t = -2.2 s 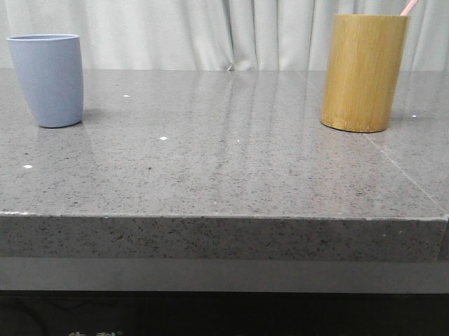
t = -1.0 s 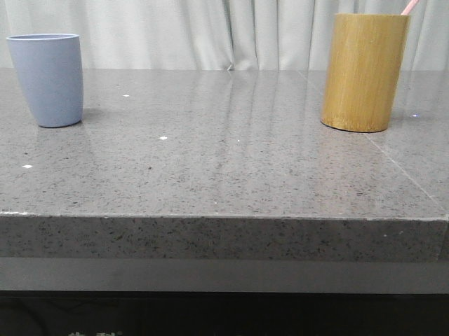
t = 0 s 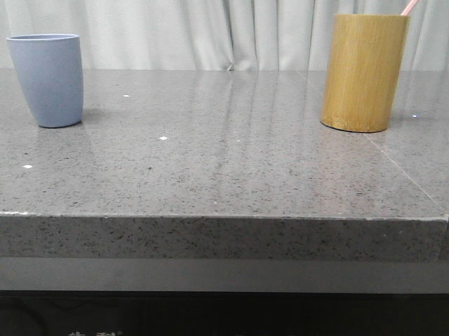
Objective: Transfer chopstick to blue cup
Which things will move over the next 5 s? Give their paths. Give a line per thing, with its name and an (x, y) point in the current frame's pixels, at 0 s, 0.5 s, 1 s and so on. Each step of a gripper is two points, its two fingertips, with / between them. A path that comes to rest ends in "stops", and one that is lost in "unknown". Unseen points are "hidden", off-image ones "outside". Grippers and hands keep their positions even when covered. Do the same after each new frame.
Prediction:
blue cup: (50, 80) (50, 80) (50, 80) (50, 80) (49, 80) (47, 79) (66, 65) (153, 46) (223, 58) (235, 77) (234, 83)
black gripper: outside outside outside outside (2, 25)/(11, 21) (8, 52)/(21, 48) (28, 46)/(41, 43) (117, 25)/(129, 23) (189, 37)/(202, 34) (202, 58)/(215, 55) (201, 64)/(221, 59)

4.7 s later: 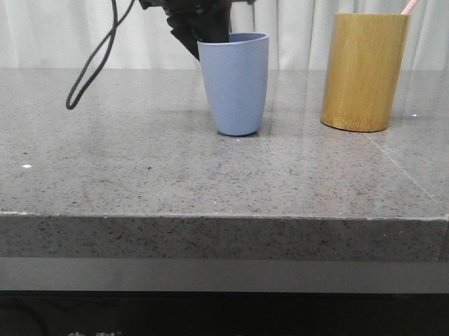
pink chopstick: (392, 32) (392, 32) (392, 32) (392, 32) (392, 32) (392, 32) (394, 29) (355, 3) hidden (246, 8) (256, 22)
black gripper: (202, 64)/(215, 60) (201, 64)/(226, 57) (195, 7)/(232, 6) outside outside outside outside outside outside outside outside

